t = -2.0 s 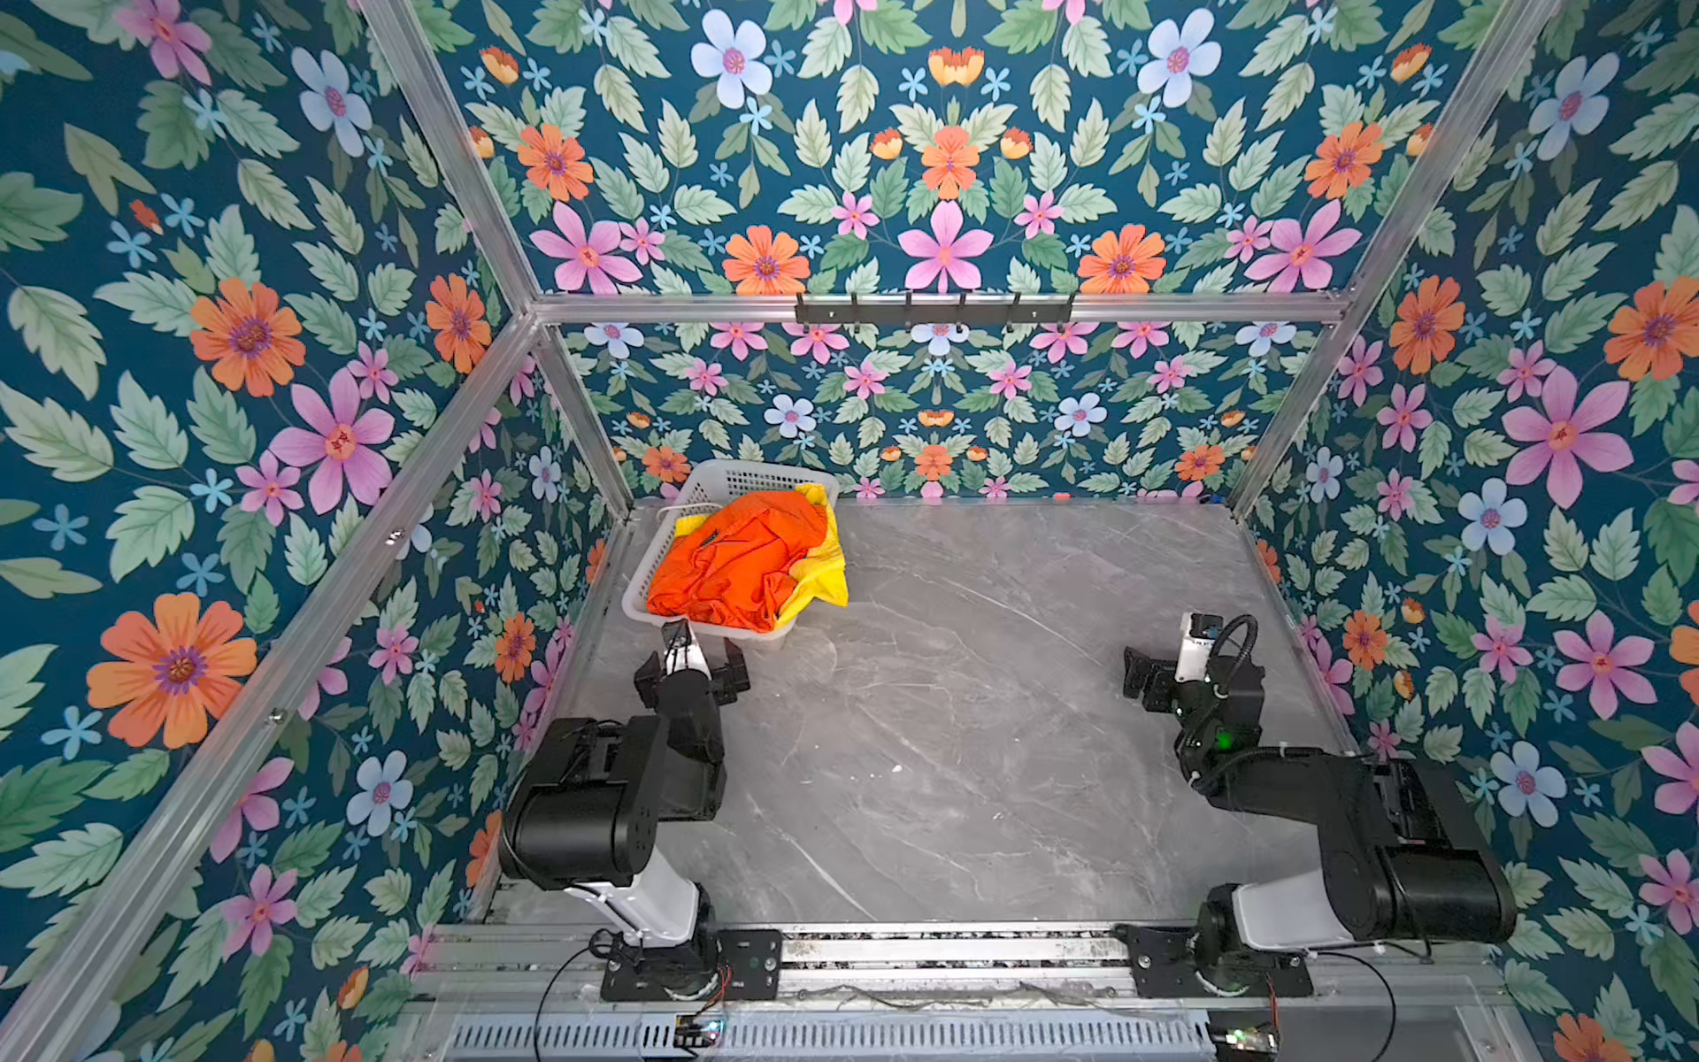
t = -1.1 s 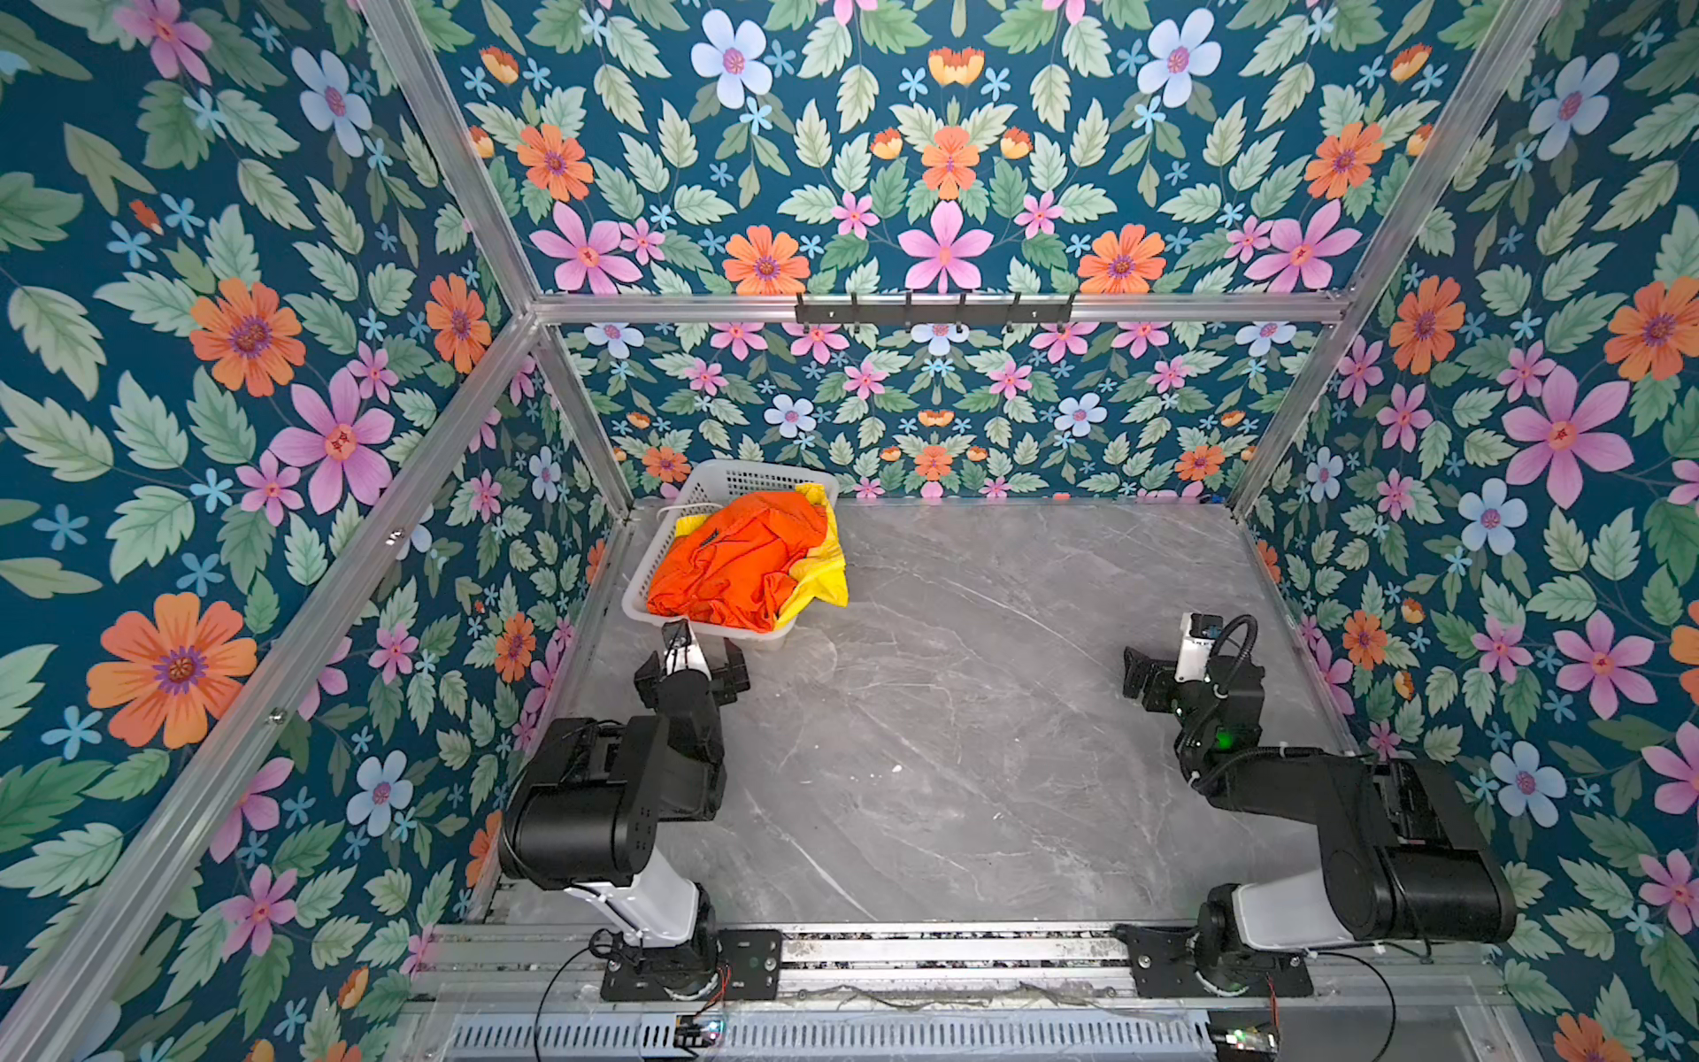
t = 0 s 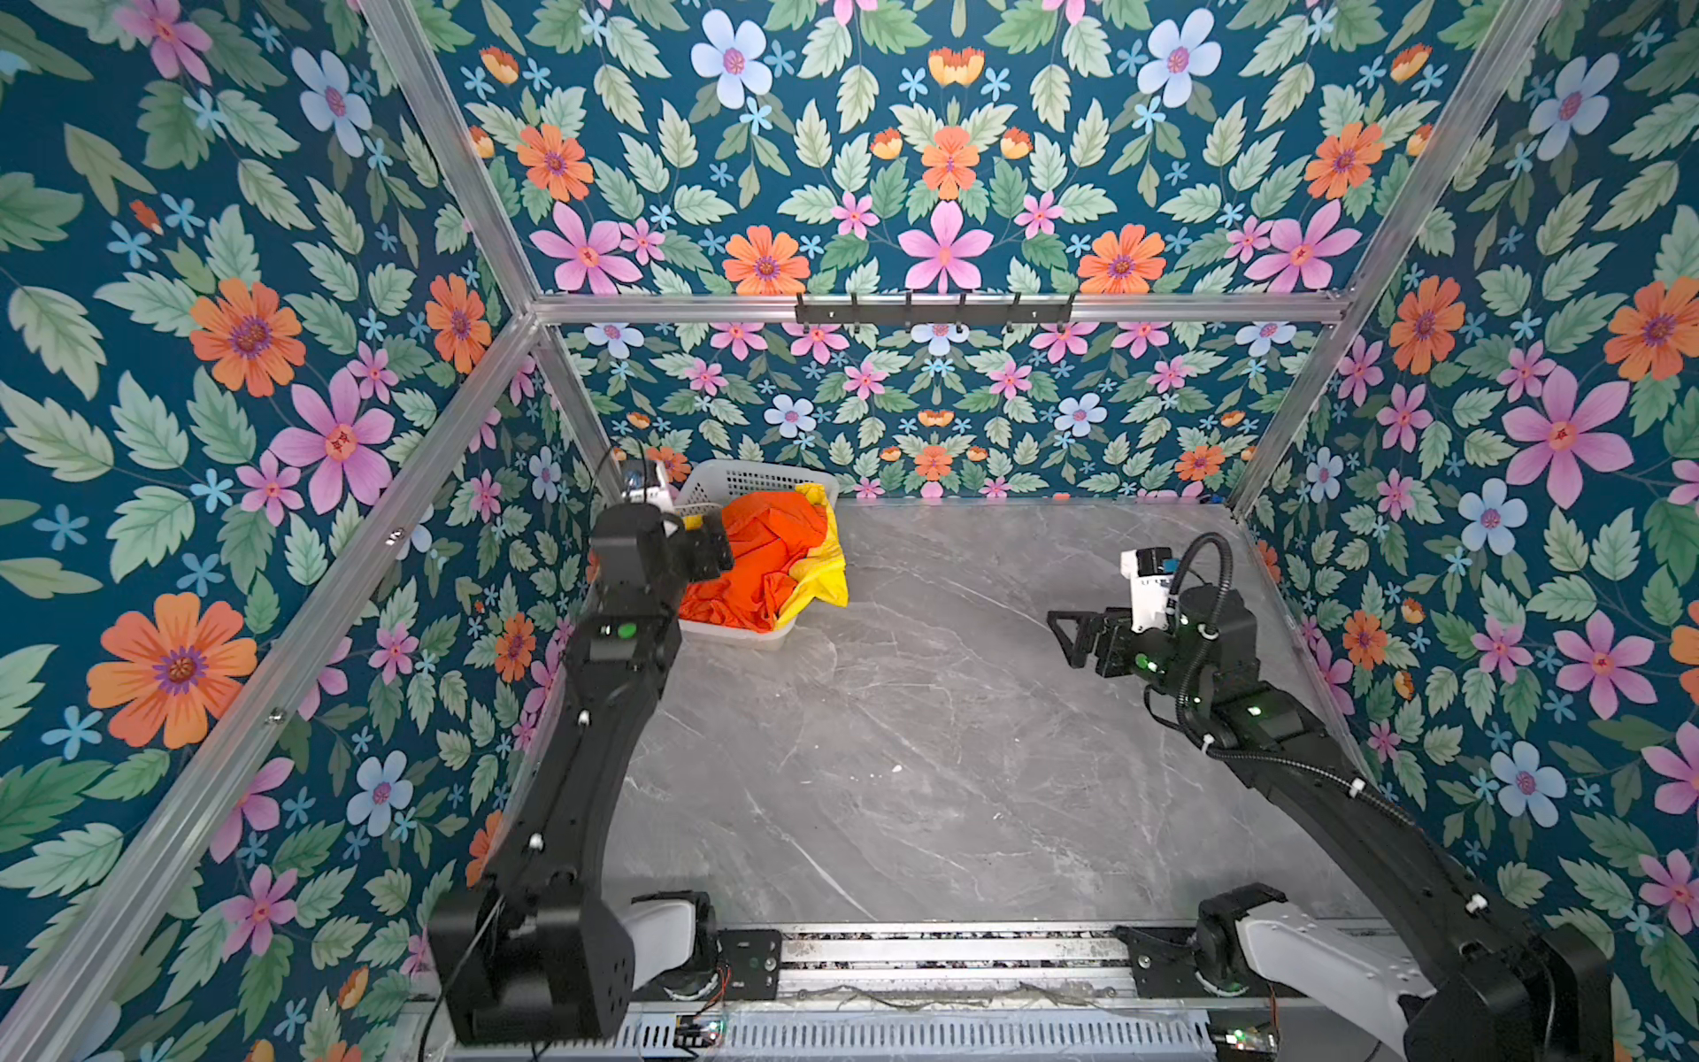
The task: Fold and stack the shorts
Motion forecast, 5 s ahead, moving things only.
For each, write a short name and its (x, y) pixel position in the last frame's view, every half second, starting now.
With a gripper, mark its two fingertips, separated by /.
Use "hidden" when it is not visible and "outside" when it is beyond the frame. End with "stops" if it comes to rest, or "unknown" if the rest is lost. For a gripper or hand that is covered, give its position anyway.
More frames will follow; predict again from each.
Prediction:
orange shorts: (735, 560) (735, 560) (735, 560) (733, 555) (765, 522) (855, 558) (1012, 621) (1055, 686) (1035, 709) stops
robot's left gripper: (657, 525)/(718, 516) (717, 530)/(768, 532) (742, 552)/(752, 553) (705, 532)/(706, 532) (743, 438)/(744, 438) (878, 455)/(879, 455) (1043, 471)/(1043, 471) (977, 525)/(989, 527) (895, 577)/(929, 576) (878, 632)/(911, 629) (875, 636)/(908, 633)
robot's right gripper: (1049, 615)/(1102, 612) (985, 642)/(1035, 632) (978, 650)/(1027, 640) (967, 648)/(1014, 639) (968, 628)/(1013, 620) (1009, 627)/(1059, 618) (1044, 644)/(1096, 632) (1074, 640)/(1139, 644) (1046, 704)/(1113, 709) (1025, 737)/(1083, 751) (1022, 707)/(1052, 712)

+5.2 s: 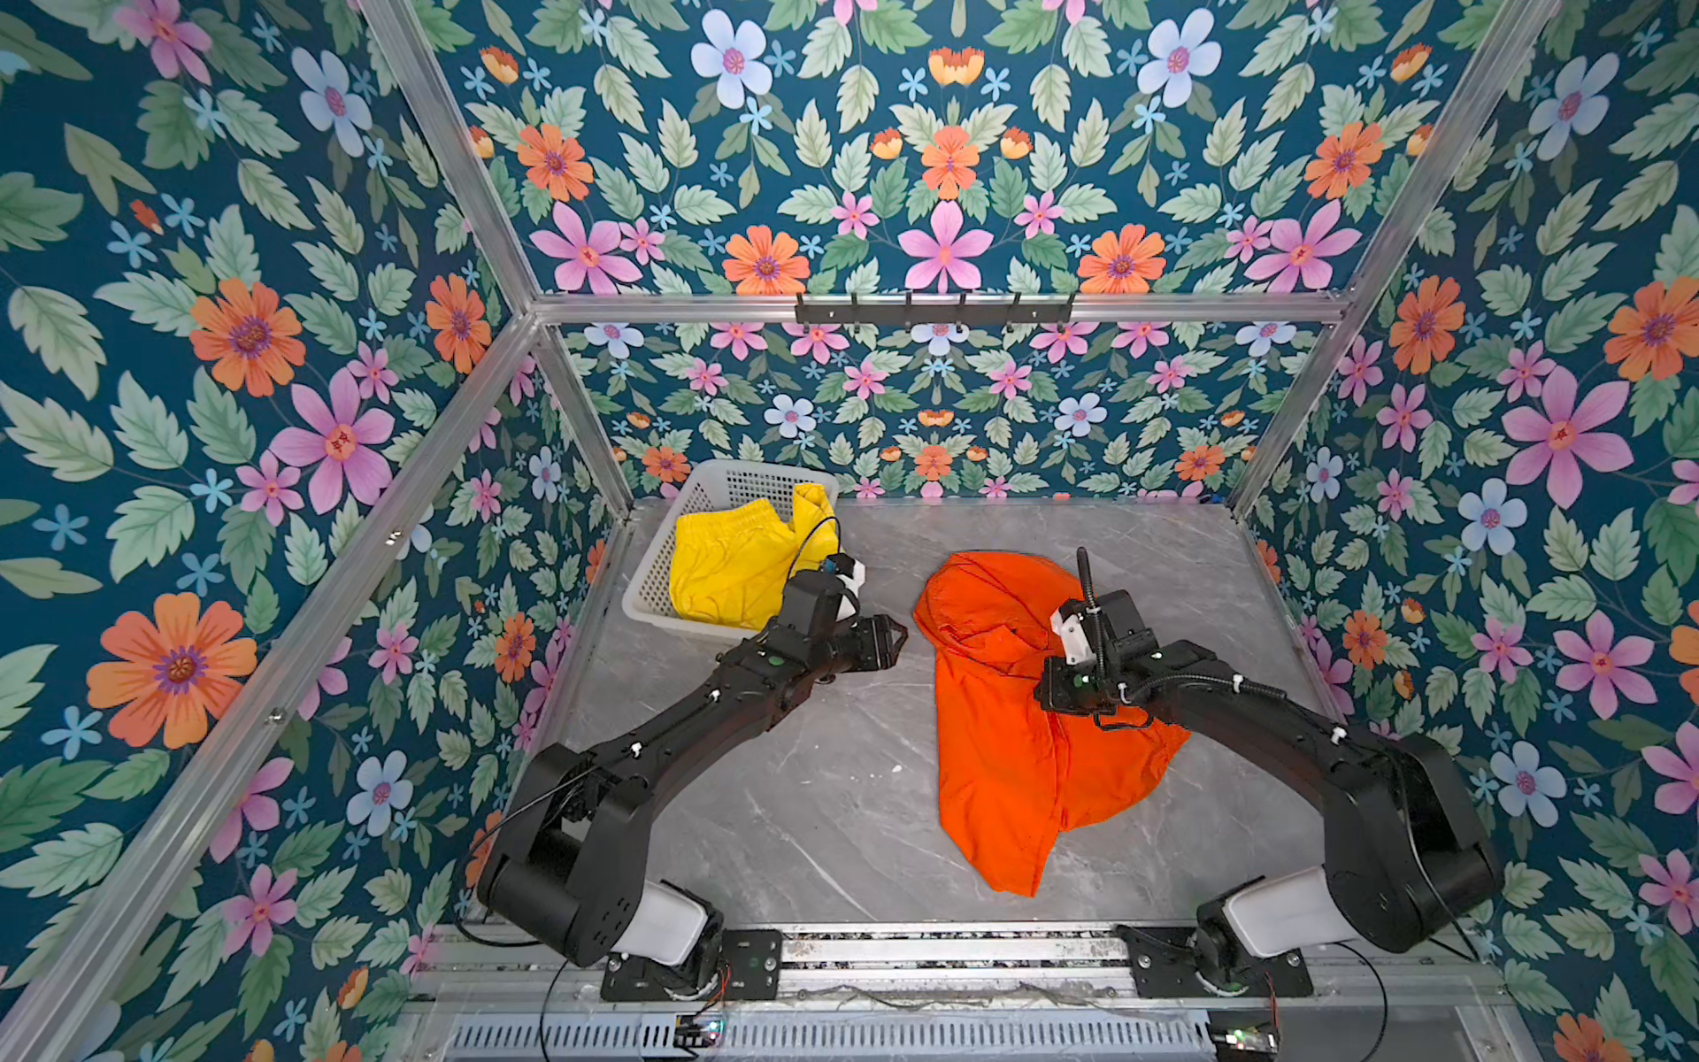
orange shorts: (1038, 709) (1056, 691) (1070, 671) (1057, 655) (1039, 643) (879, 640) (941, 636) (1020, 632) (955, 631) (948, 661) (948, 661)
robot's left gripper: (874, 637)/(907, 634) (915, 620)/(946, 631) (964, 686)/(993, 718) (974, 673)/(1017, 712) (978, 624)/(980, 625) (860, 515)/(861, 515) (923, 533)/(924, 534) (976, 527)/(977, 528) (909, 482)/(910, 483) (864, 521)/(908, 527) (843, 697)/(883, 698)
robot's right gripper: (1034, 694)/(1037, 694) (1039, 590)/(1041, 590) (1036, 513)/(1038, 513) (1021, 492)/(1022, 492) (1040, 471)/(1042, 471) (1026, 455)/(1027, 455) (1110, 469)/(1111, 470) (1170, 499)/(1172, 499) (1102, 491)/(1104, 491) (1050, 529)/(1087, 538) (967, 728)/(1009, 720)

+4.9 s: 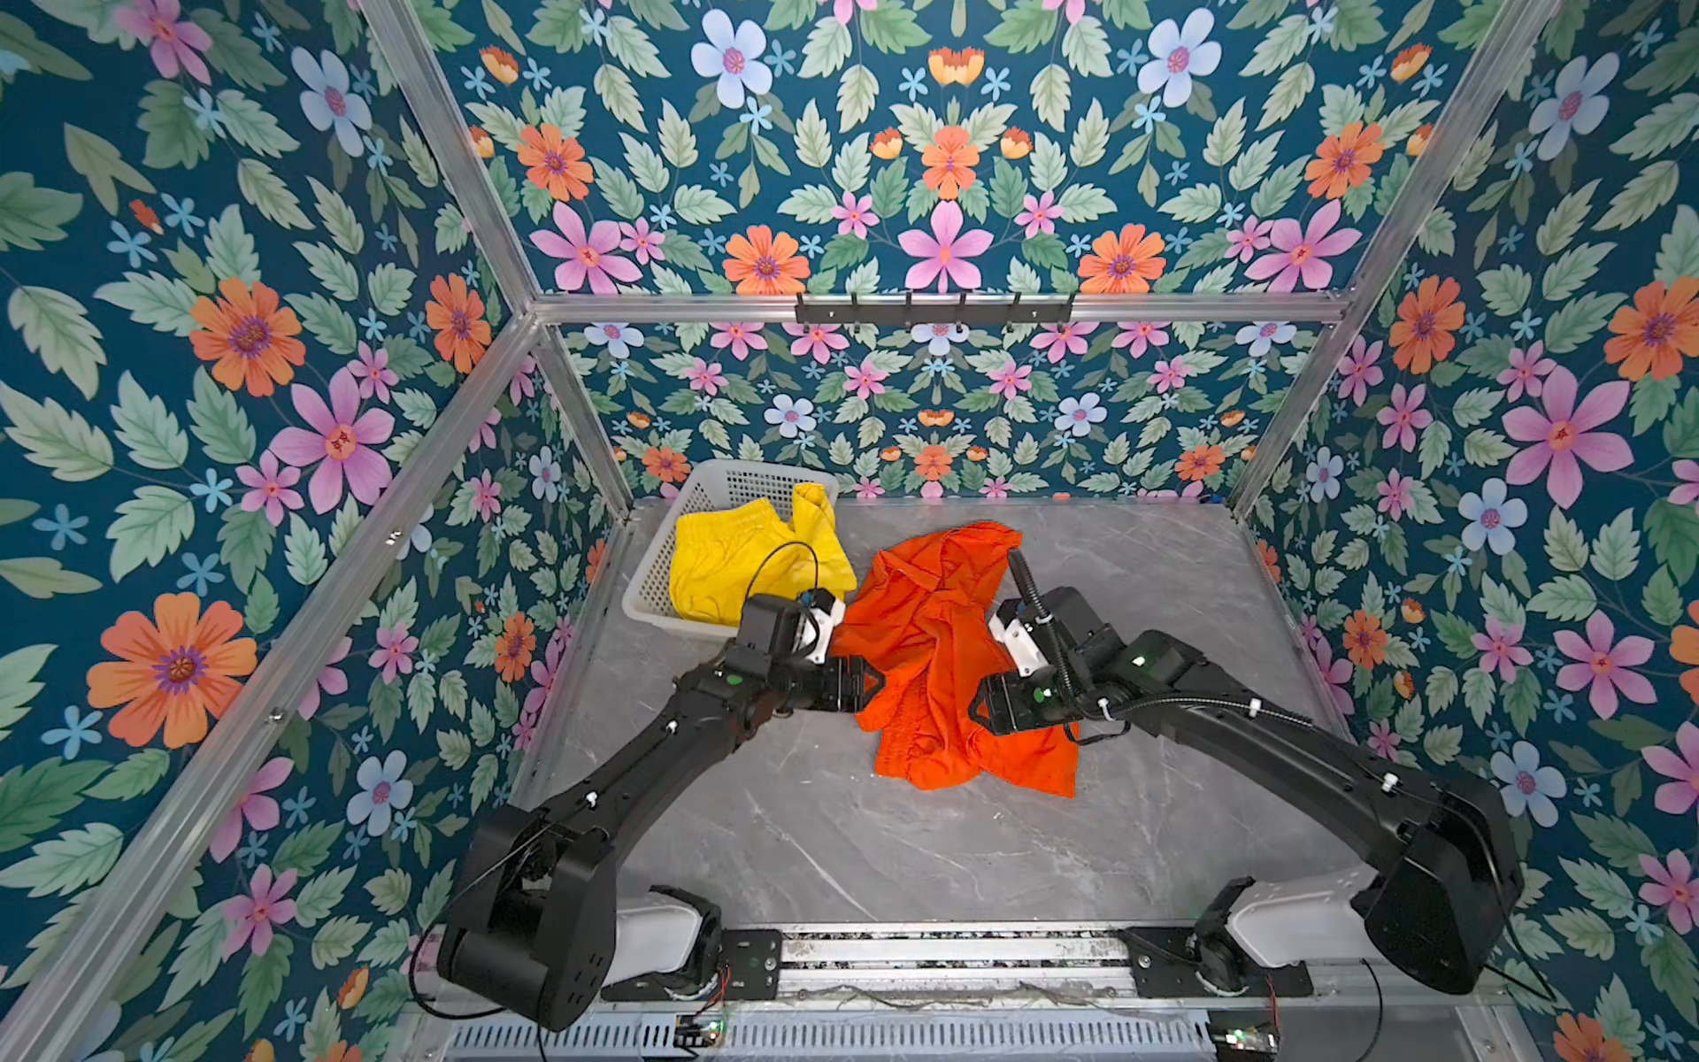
orange shorts: (948, 661) (948, 661) (946, 661) (963, 662) (991, 663) (988, 661) (989, 655) (991, 647) (993, 640) (1006, 648) (1006, 648)
robot's left gripper: (843, 680)/(884, 682) (841, 708)/(884, 709) (855, 679)/(859, 679) (857, 697)/(860, 698) (873, 745)/(877, 746) (885, 740)/(888, 741) (890, 745)/(894, 745) (905, 740)/(908, 741) (1008, 759)/(1035, 771) (1014, 702)/(1045, 722) (1069, 755)/(1068, 794)
robot's right gripper: (970, 714)/(1012, 707) (951, 741)/(993, 734) (1001, 703)/(1003, 703) (1079, 571)/(1080, 571) (1067, 493)/(1109, 498) (1040, 693)/(1079, 705) (1020, 782)/(1055, 802) (1059, 706)/(1062, 707) (1075, 572)/(1097, 580) (1106, 654)/(1142, 671) (1133, 697)/(1154, 729)

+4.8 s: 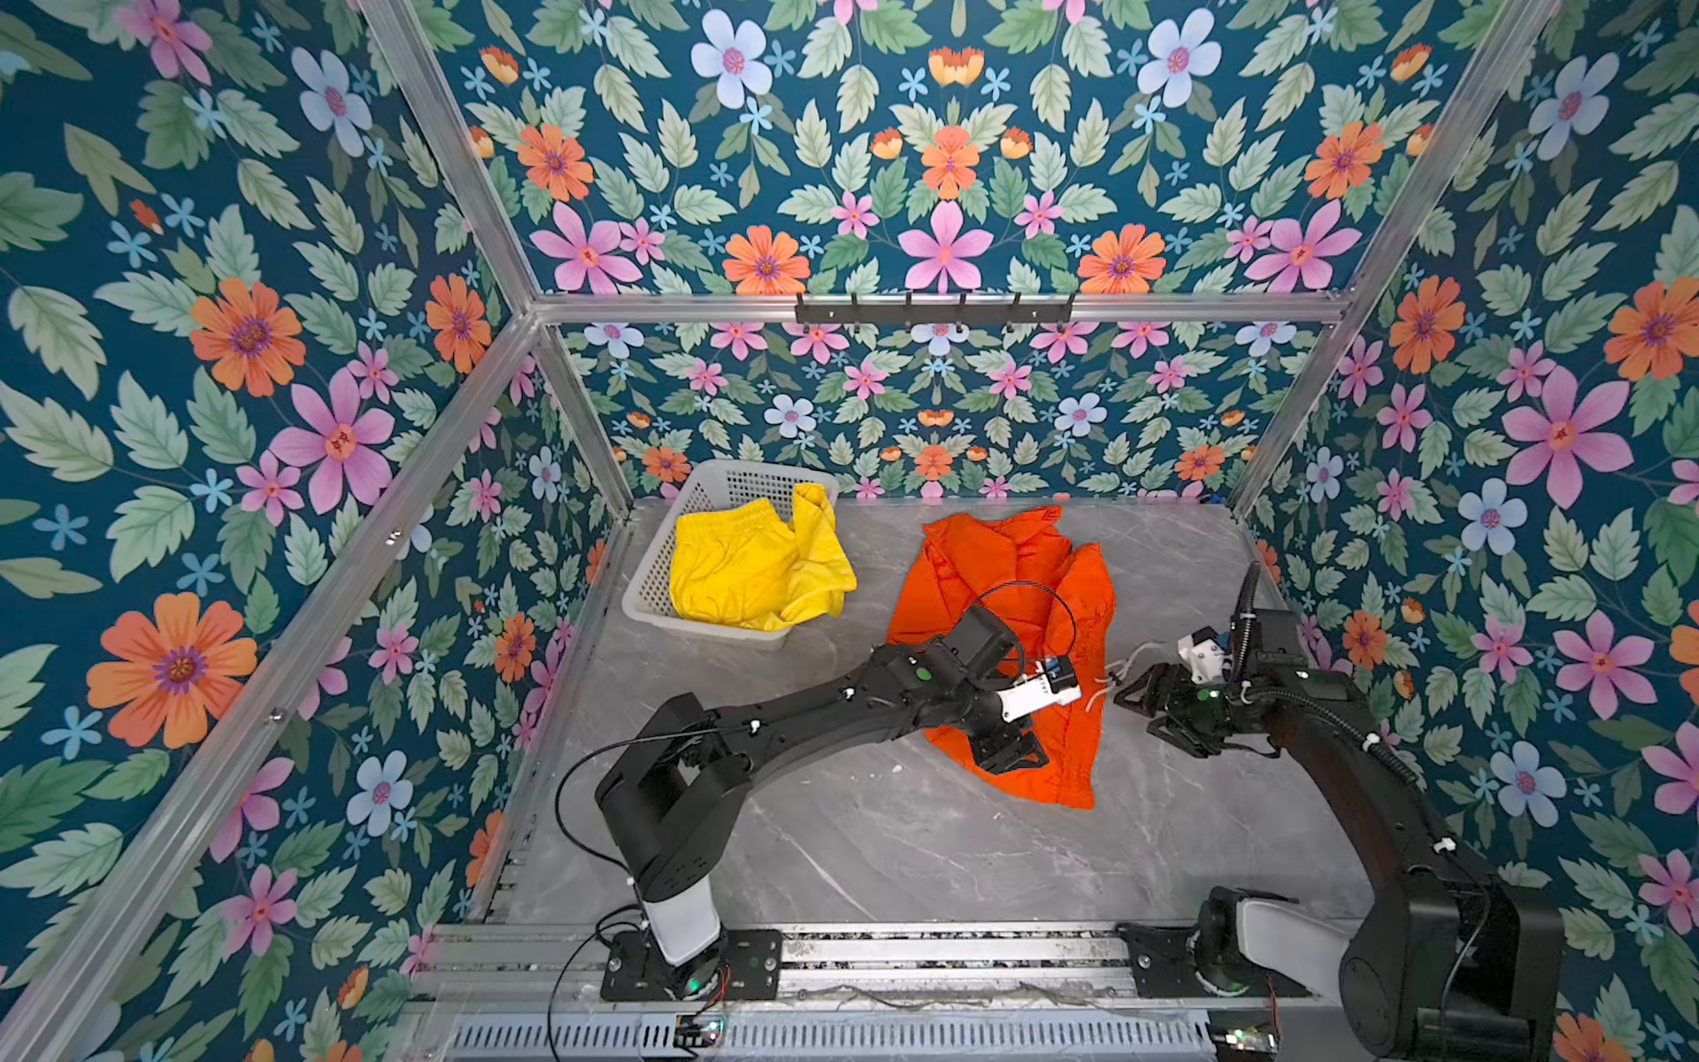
orange shorts: (1006, 648) (1006, 648) (1006, 642) (1012, 628) (1024, 616) (1068, 600) (1119, 566) (1130, 542) stops
robot's left gripper: (1032, 727)/(1044, 763) (1082, 785)/(1072, 827) (1064, 791)/(1062, 806) (1083, 762)/(1084, 766) (1106, 732)/(1111, 747) (1021, 633)/(1046, 671) (990, 655)/(1018, 691) (990, 656)/(1021, 694) (976, 665)/(1007, 701) (996, 647)/(1024, 685) (1008, 641)/(1026, 670)
robot's right gripper: (1114, 699)/(1144, 725) (1130, 701)/(1150, 734) (1123, 715)/(1140, 749) (1087, 729)/(1102, 768) (1090, 716)/(1093, 726) (1143, 551)/(1144, 554) (1180, 445)/(1181, 448) (1209, 367)/(1210, 369) (1201, 375)/(1202, 378) stops

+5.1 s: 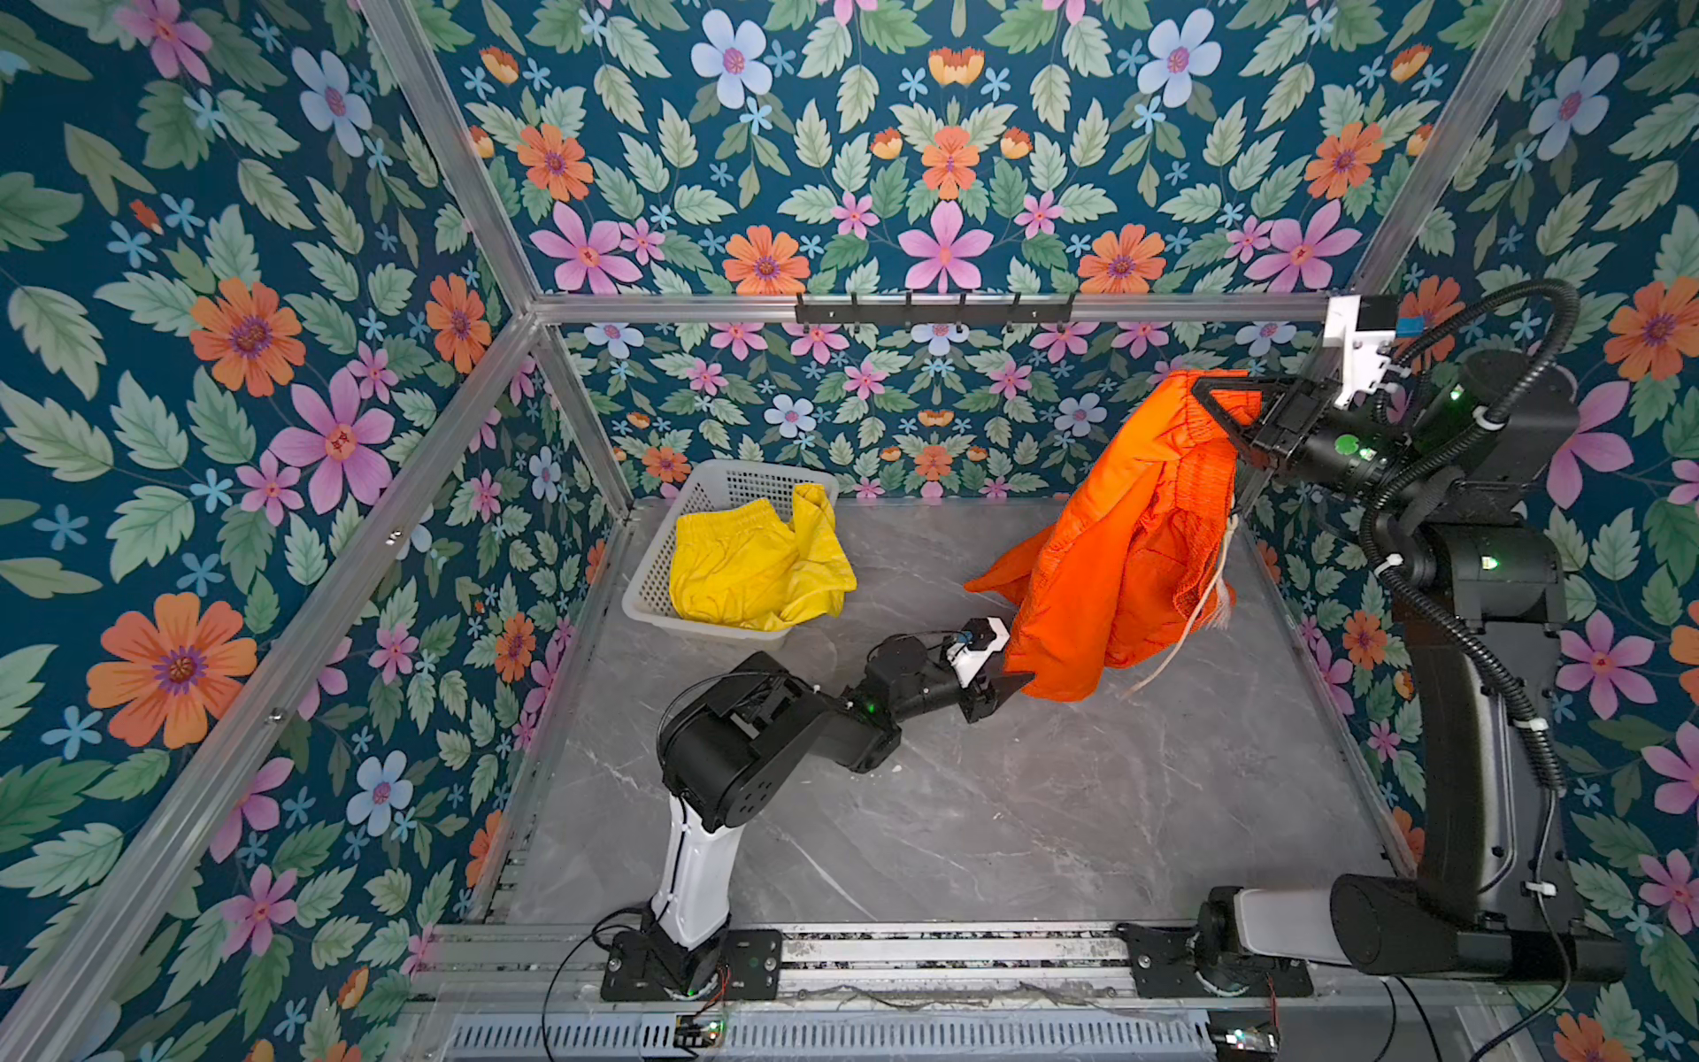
orange shorts: (1123, 544) (1123, 553) (1084, 565) (1027, 593) (999, 606) (1005, 495) (1017, 556) (1031, 654) (1027, 682) (1028, 701) (1036, 701)
robot's left gripper: (1013, 643)/(1030, 672) (1016, 666)/(1018, 668) (900, 607)/(900, 607) (717, 518)/(718, 518) (753, 488)/(754, 489) (767, 357)/(768, 357) (822, 612)/(823, 612) (851, 734)/(854, 741) (873, 680)/(896, 722) (886, 712)/(917, 726) (855, 754)/(889, 759)
robot's right gripper: (1200, 381)/(1200, 384) (1204, 386)/(1205, 388) (1239, 446)/(1241, 449) (1233, 490)/(1234, 492) (1187, 506)/(1188, 509) (1164, 365)/(1165, 367) (1152, 586)/(1153, 589) (1140, 733)/(1145, 740) (1161, 682)/(1197, 708) (1104, 742)/(1134, 769) (1135, 731)/(1167, 756)

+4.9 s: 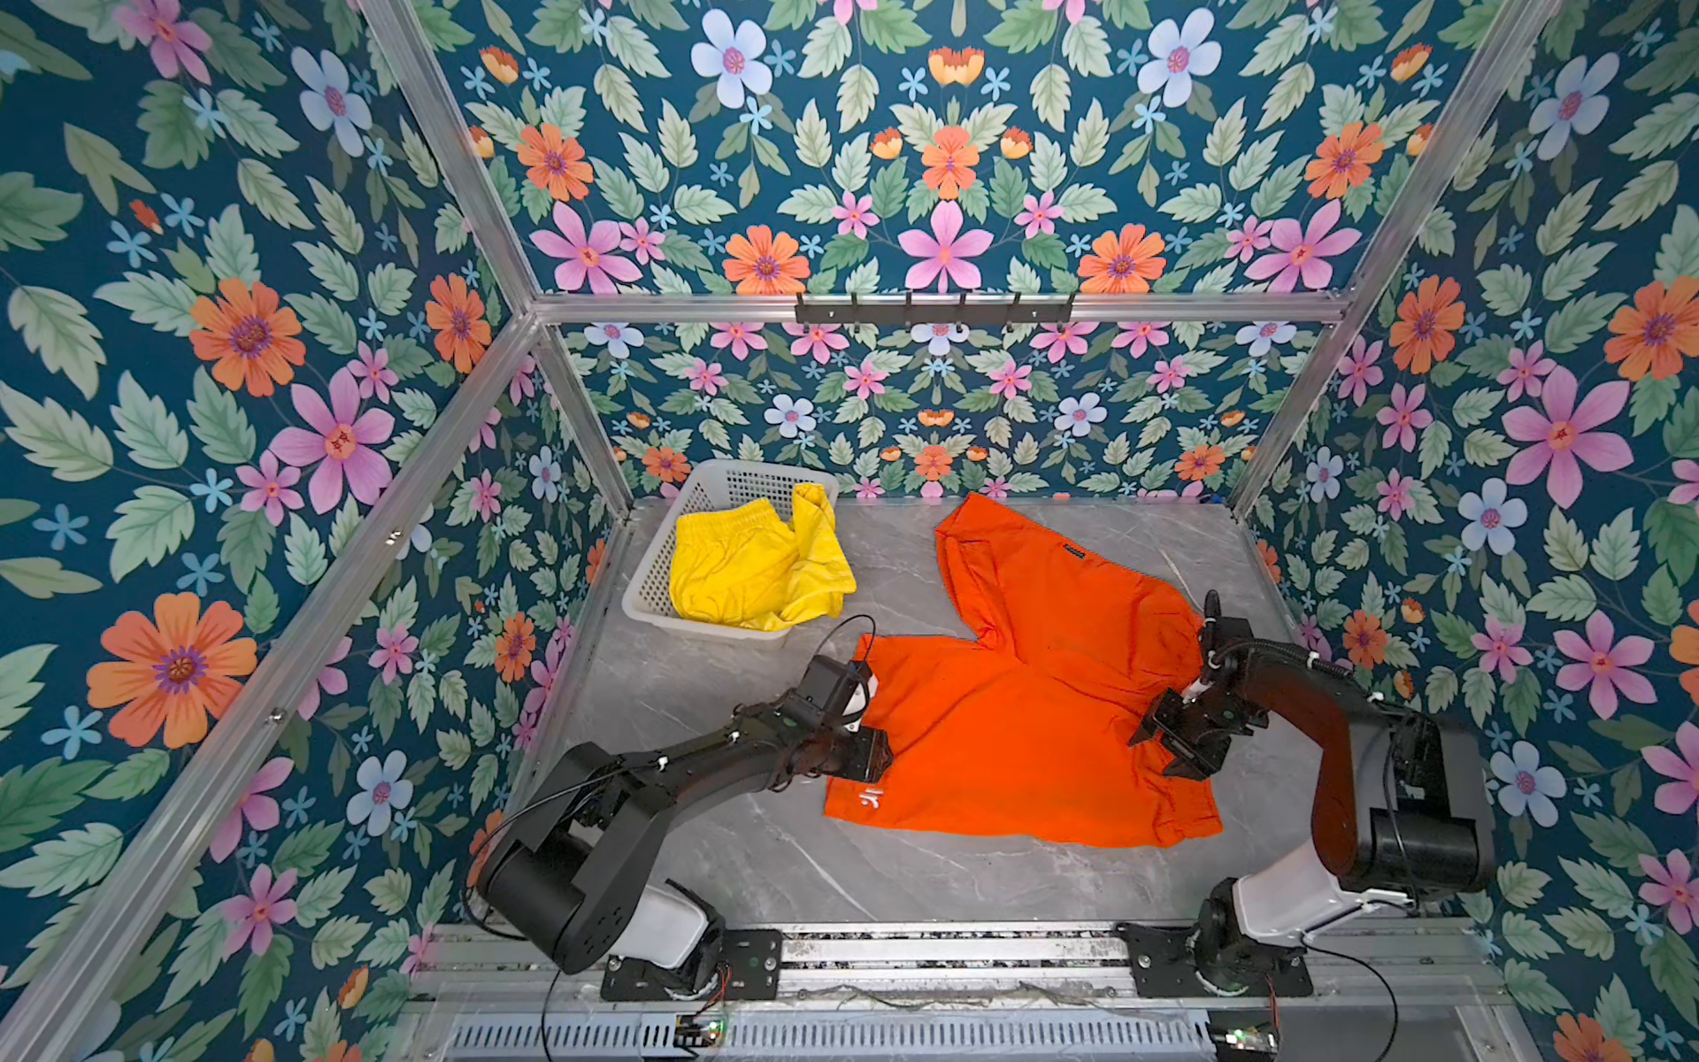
robot's left gripper: (858, 756)/(891, 762) (841, 732)/(865, 726) (858, 738)/(875, 734) (869, 741)/(873, 740) (853, 736)/(853, 736) (844, 694)/(864, 690) (857, 669)/(876, 665) (859, 686)/(876, 683) (870, 670)/(870, 670) (850, 661)/(853, 661) (849, 619)/(870, 616)
robot's right gripper: (1130, 744)/(1161, 771) (1089, 681)/(1122, 697) (1067, 717)/(1097, 735) (1064, 719)/(1094, 736) (1067, 724)/(1098, 741) (1055, 682)/(1087, 697) (1031, 718)/(1062, 731) (1032, 726)/(1062, 739) (1033, 732)/(1064, 745) (1032, 730)/(1063, 743) (1025, 676)/(1056, 687)

